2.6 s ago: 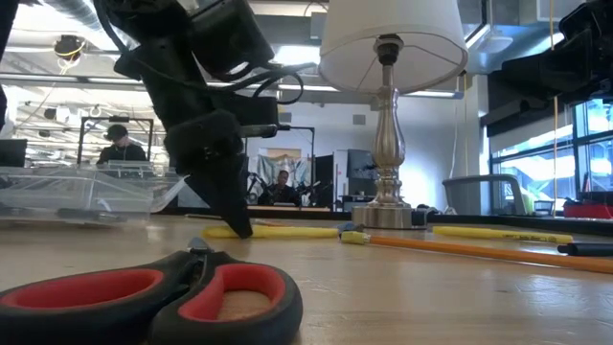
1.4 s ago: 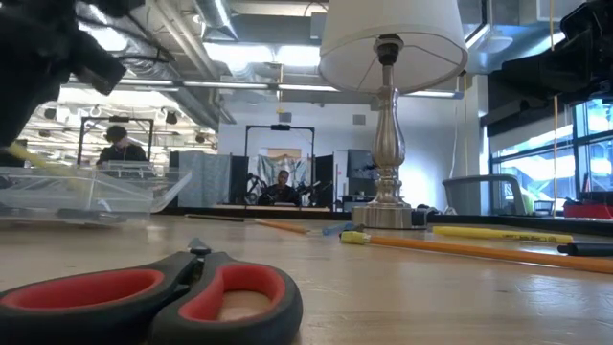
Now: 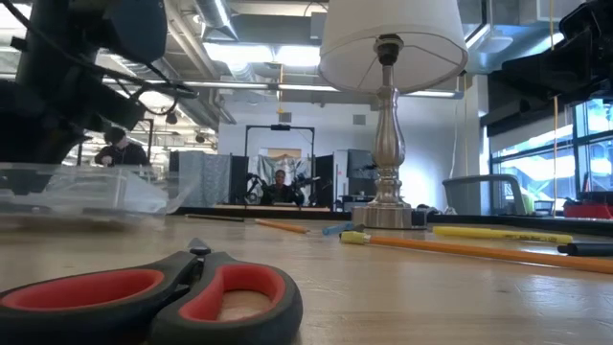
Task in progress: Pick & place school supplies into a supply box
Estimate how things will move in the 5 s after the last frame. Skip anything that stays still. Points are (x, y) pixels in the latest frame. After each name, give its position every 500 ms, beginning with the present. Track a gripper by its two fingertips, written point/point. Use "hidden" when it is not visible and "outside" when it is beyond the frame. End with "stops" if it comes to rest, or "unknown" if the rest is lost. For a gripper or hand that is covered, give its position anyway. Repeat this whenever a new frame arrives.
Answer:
yellow marker: (502, 235) (502, 235) (502, 235) (502, 235) (502, 235) (502, 235) (502, 235) (502, 235) (501, 234) (496, 229) (487, 207)
robot's left gripper: (33, 191)/(21, 192) (218, 109)/(225, 102) (290, 60)/(297, 51) (293, 79)/(300, 71) (293, 80)/(301, 72) (293, 80)/(301, 72) (293, 79)/(301, 71) (295, 79)/(303, 71) (295, 79)/(303, 71) stops
robot's right gripper: (501, 68)/(490, 77) (501, 67)/(490, 78) (507, 91)/(498, 104) (523, 161)/(517, 169) (490, 128)/(483, 138) (477, 159)/(471, 165) (466, 176)/(464, 179) (467, 221)/(466, 221) (466, 248)/(464, 245) (469, 249)/(467, 248) (457, 222)/(455, 224)

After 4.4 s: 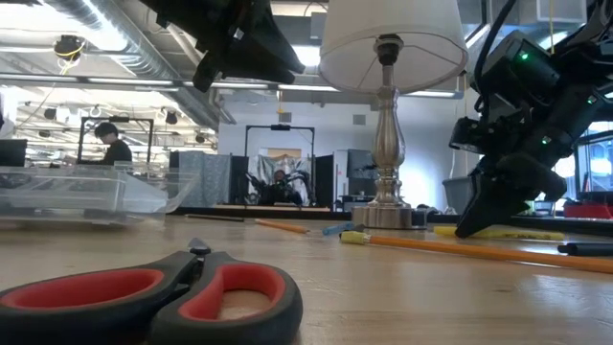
yellow marker: (498, 233) (489, 212) hidden hidden hidden hidden hidden hidden (144, 85) (110, 128) (75, 172)
robot's left gripper: (295, 79)/(303, 71) (299, 78)/(306, 68) (303, 47)/(309, 34) outside outside outside outside outside (65, 128)/(65, 127) (4, 155)/(2, 155) (8, 185)/(6, 185)
robot's right gripper: (469, 250)/(467, 249) (463, 232)/(462, 233) (390, 32)/(387, 43) outside outside outside outside outside outside/(405, 12) (418, 13)/(397, 47) (417, 22)/(396, 55)

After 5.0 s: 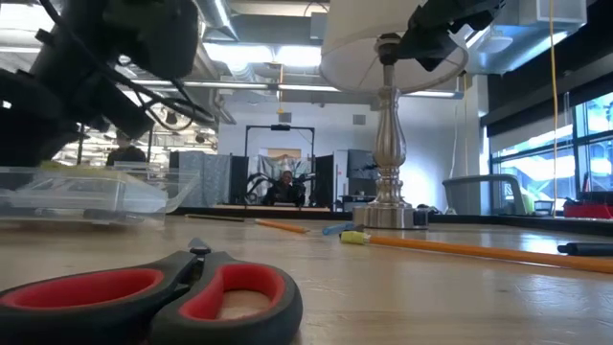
yellow marker: (75, 172) (69, 183) (60, 196) (54, 204) stops
robot's left gripper: (8, 185)/(6, 185) (10, 197)/(5, 198) outside (2, 185)/outside (148, 139)/(148, 135) (279, 63)/(282, 52) (286, 99)/(290, 88) (288, 99)/(292, 88) (286, 98)/(290, 86) (306, 82)/(309, 68) (392, 16)/(400, 2)
robot's right gripper: (417, 22)/(396, 55) (436, 48)/(414, 76) (509, 114)/(486, 133) (560, 168)/(530, 178) outside outside/(582, 222) outside/(590, 272) (611, 278)/(591, 273) (605, 261)/(587, 257) (504, 119)/(494, 123) outside

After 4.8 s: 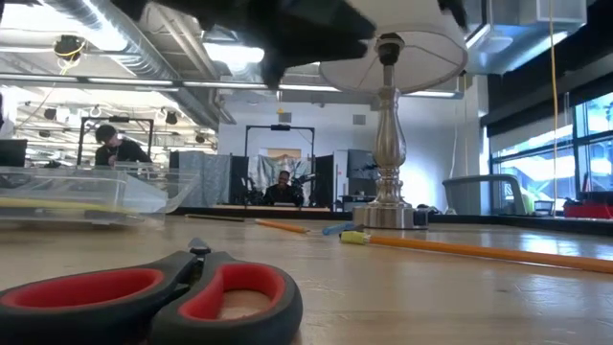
black marker: hidden hidden hidden (386, 2) (376, 4) (287, 38) (121, 109) (49, 161) (53, 198) (52, 221) (50, 221)
robot's left gripper: (369, 48)/(375, 33) outside outside outside outside (332, 15)/(333, 12) (97, 132)/(96, 131) (41, 177)/(39, 177) (39, 201)/(33, 203) (62, 177)/(52, 177) (229, 84)/(212, 81)
robot's right gripper: outside outside outside outside outside outside (444, 15)/(431, 49) (433, 45)/(421, 74) (434, 46)/(422, 76) (438, 53)/(425, 81) (441, 61)/(428, 87)

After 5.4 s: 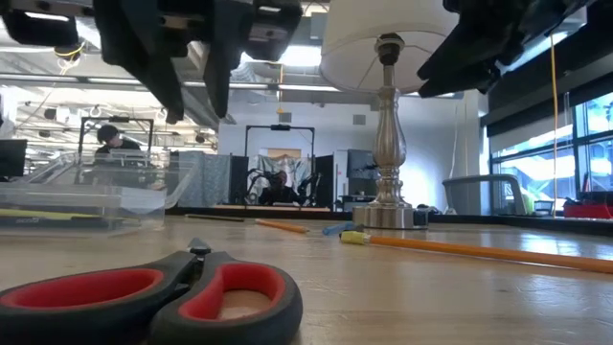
red and black scissors: (163, 292) (163, 292) (163, 292) (163, 292) (163, 292) (163, 292) (163, 292) (170, 296) (178, 299) (192, 302) (221, 305)
robot's left gripper: (219, 113)/(183, 114) (271, 84)/(235, 90) (221, 54)/(165, 60) (229, 144)/(177, 157) (227, 222)/(188, 236) (253, 208)/(206, 229) (245, 202)/(138, 243) (225, 219)/(135, 249) (218, 325)/outside outside (265, 324)/outside
robot's right gripper: (418, 78)/(418, 96) (418, 79)/(423, 102) (419, 80)/(423, 103) (420, 82)/(425, 104) (423, 86)/(427, 107) (425, 89)/(429, 109) stops

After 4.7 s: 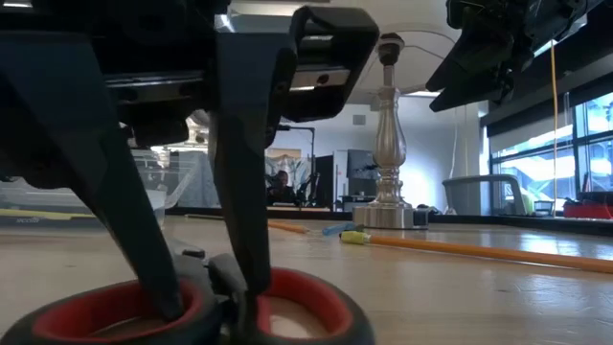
red and black scissors: (201, 304) (223, 304) (198, 301) (219, 304) (257, 273) (287, 280) (292, 289) (292, 289) (295, 293) (299, 299) (281, 270)
robot's left gripper: (229, 342)/outside (274, 320)/outside outside outside (289, 317)/(256, 332) (345, 121)/(336, 114) (314, 117)/(309, 115) (313, 113)/(262, 95) (327, 260)/(268, 278) outside outside
robot's right gripper: (426, 91)/(430, 111) (426, 91)/(430, 111) (426, 91)/(430, 111) (427, 91)/(431, 111) (427, 92)/(431, 112) (433, 91)/(435, 113) (436, 90)/(437, 113) (443, 100)/(443, 120) stops

